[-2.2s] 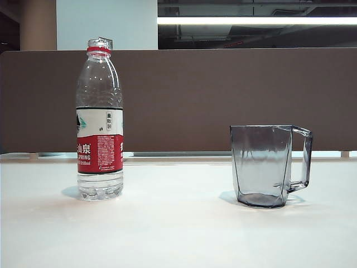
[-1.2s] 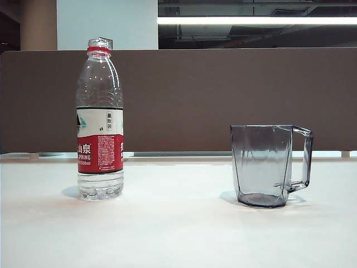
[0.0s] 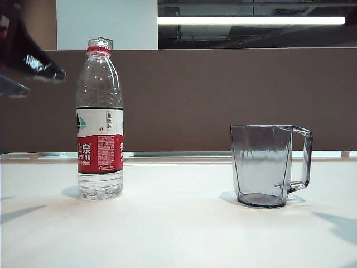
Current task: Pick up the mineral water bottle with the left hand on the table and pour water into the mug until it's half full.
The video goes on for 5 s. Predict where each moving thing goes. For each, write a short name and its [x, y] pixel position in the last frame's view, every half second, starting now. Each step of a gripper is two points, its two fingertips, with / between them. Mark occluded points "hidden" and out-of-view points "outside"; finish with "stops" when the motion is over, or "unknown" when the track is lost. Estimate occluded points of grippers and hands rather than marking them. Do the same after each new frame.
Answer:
clear water bottle with red label: [100, 123] [100, 123] [100, 123] [100, 123] [100, 123] [100, 123] [100, 123] [100, 123] [100, 123] [101, 122] [108, 115]
robot's left gripper: [20, 89]/[59, 74] [44, 106]/[80, 93] [69, 119]/[102, 109] [79, 127]/[110, 118] [89, 126]/[120, 116] [97, 133]/[127, 124] [105, 134]/[134, 126] [105, 136]/[134, 128] [110, 134]/[128, 129] [109, 134]/[129, 129] [116, 128]/[135, 120]
robot's right gripper: [348, 21]/[348, 21] [347, 22]/[347, 22] [349, 27]/[349, 27] [348, 51]/[348, 51] stops

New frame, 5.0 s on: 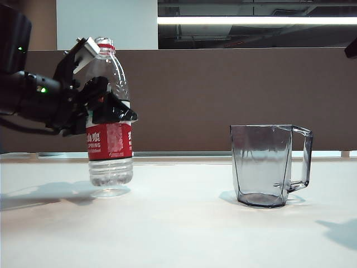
clear water bottle with red label: [108, 114] [118, 116] [141, 105] [151, 104] [172, 93] [179, 105] [192, 108] [200, 108] [202, 109] [200, 112] [196, 113]
robot's left gripper: [117, 126]/[136, 119] [123, 127]/[144, 122] [142, 115]/[163, 111] [158, 108]/[181, 110] [174, 103]/[198, 107] [170, 115]/[192, 126] [189, 112]/[207, 128] [198, 110]/[212, 130] [201, 109]/[211, 132] [194, 111]/[202, 136] [195, 110]/[199, 136]

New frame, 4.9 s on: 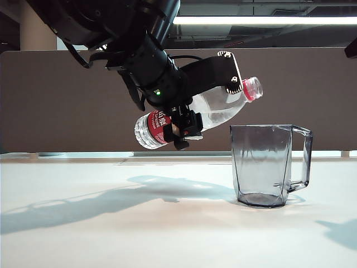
robot's left gripper: [195, 110]/[199, 136] [193, 110]/[196, 136] [192, 105]/[193, 132] [193, 104]/[191, 131] stops

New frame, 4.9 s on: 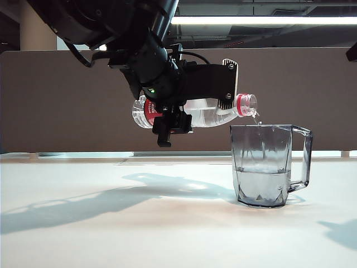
clear water bottle with red label: [193, 111] [193, 111] [193, 111] [193, 111] [194, 114] [195, 121] [180, 109] [168, 99] [156, 97] [139, 96] [111, 102]
robot's left gripper: [194, 102]/[190, 130] [194, 102]/[190, 130] [194, 102]/[190, 130] [194, 102]/[190, 130] [192, 103]/[191, 130] [194, 119]/[198, 145] [180, 113]/[196, 128] [173, 109]/[192, 112] [164, 106]/[183, 105] [143, 107]/[163, 105] [112, 111]/[132, 109]

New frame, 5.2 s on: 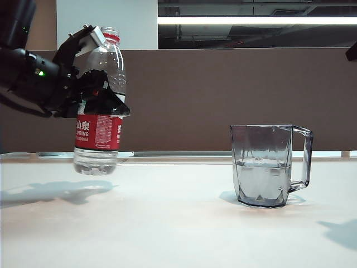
clear water bottle with red label: [101, 104] [96, 112] [88, 117] [93, 111] [93, 113] [89, 121] stops
robot's left gripper: [109, 114]/[129, 112] [103, 123]/[123, 120] [95, 126]/[116, 124] [98, 124]/[118, 123] [102, 114]/[121, 112] [100, 132]/[119, 130] [98, 131]/[124, 128] [94, 131]/[124, 124] [74, 134]/[106, 130] [45, 137]/[79, 136] [32, 90]/[36, 89]
robot's right gripper: [351, 56]/[351, 56] [351, 56]/[351, 56] [351, 56]/[351, 56] [351, 56]/[351, 56] [350, 56]/[350, 56] [350, 56]/[350, 56] [350, 56]/[350, 56] [350, 56]/[350, 56] [350, 56]/[350, 56] [346, 53]/[346, 53] [343, 50]/[343, 50]

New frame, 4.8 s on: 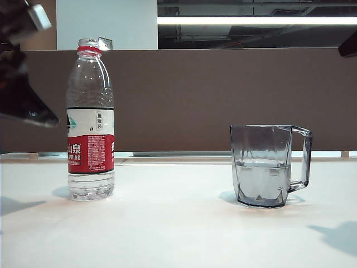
robot's left gripper: [50, 121]/[52, 121] [14, 58]/[17, 57] outside/[1, 62] outside outside outside outside stops
robot's right gripper: [343, 50]/[343, 50] [343, 50]/[343, 50] [343, 50]/[343, 50] [343, 50]/[343, 50] [343, 50]/[343, 50] [343, 50]/[343, 50] [343, 50]/[343, 50] [343, 50]/[343, 50] [343, 50]/[343, 50] outside outside

